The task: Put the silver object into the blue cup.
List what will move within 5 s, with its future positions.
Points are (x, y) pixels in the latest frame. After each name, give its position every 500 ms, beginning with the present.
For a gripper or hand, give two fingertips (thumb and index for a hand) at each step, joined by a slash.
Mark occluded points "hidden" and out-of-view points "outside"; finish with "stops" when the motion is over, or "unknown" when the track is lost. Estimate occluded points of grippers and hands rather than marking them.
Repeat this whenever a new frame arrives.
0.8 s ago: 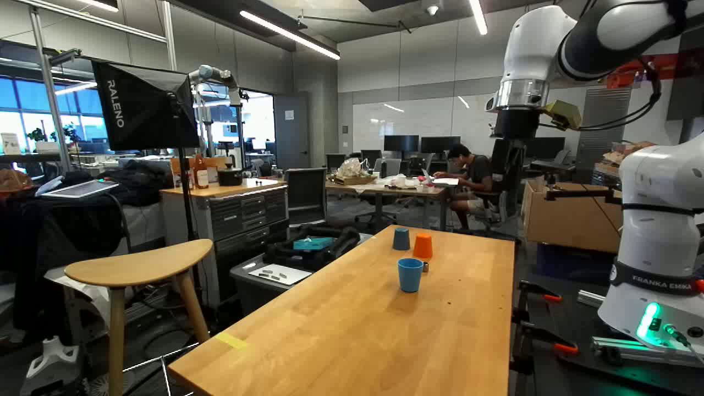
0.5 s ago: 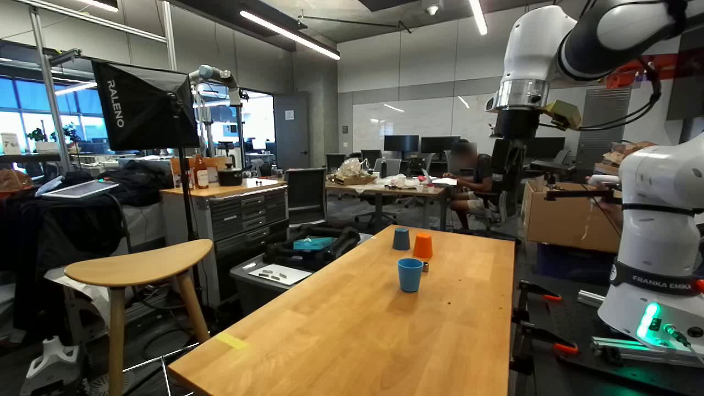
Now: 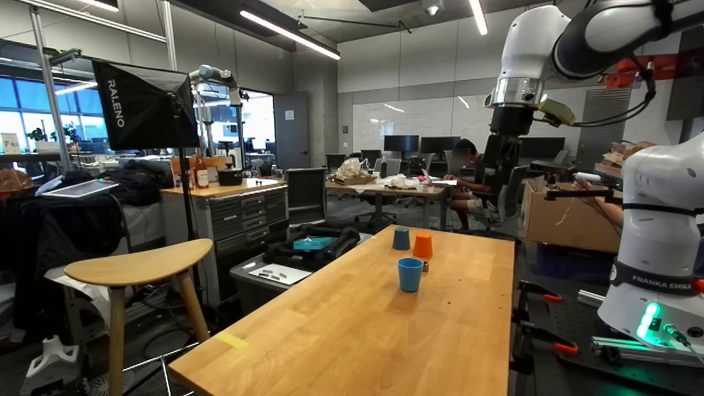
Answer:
small silver object: (426, 267) (426, 267) (426, 267) (426, 267) (426, 267) (426, 267) (426, 267) (426, 267) (422, 259) (420, 256) (418, 254)
human hand holding controller: (582, 179)/(574, 183) (606, 177)/(597, 181) (582, 192)/(573, 196) (561, 210)/(552, 215) (553, 230)/(544, 235) (555, 240)/(546, 245) (557, 251)/(549, 256) (564, 250)/(555, 255) (573, 210)/(563, 216) (568, 211)/(558, 217) (561, 219)/(551, 224)
gripper: (502, 184)/(489, 187) (489, 163)/(469, 160) (485, 177)/(463, 176) (458, 202)/(434, 203) (438, 225)/(414, 226) (433, 247)/(409, 249) (435, 261)/(411, 265) (434, 268)/(416, 271) (427, 265)/(419, 266) (416, 231)/(408, 230) (413, 227)/(405, 227)

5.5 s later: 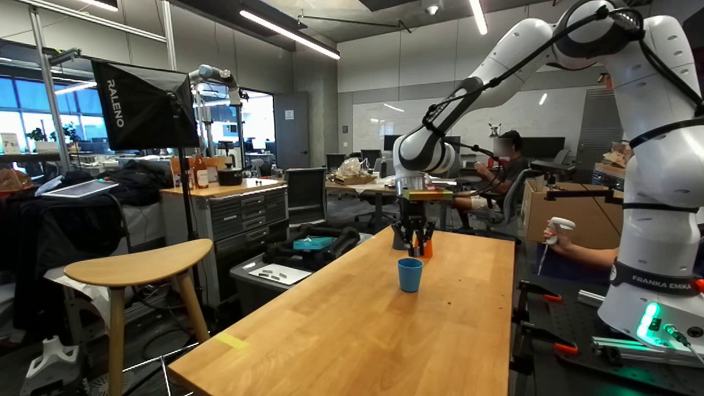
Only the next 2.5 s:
human hand holding controller: (554, 225)/(544, 231) (553, 224)/(543, 230) (552, 223)/(542, 228) (560, 216)/(550, 221) (574, 205)/(565, 211) (588, 194)/(579, 200)
gripper: (422, 255)/(413, 256) (420, 263)/(411, 264) (421, 264)/(405, 266) (411, 260)/(408, 260) (423, 212)/(420, 213) (444, 168)/(437, 171)

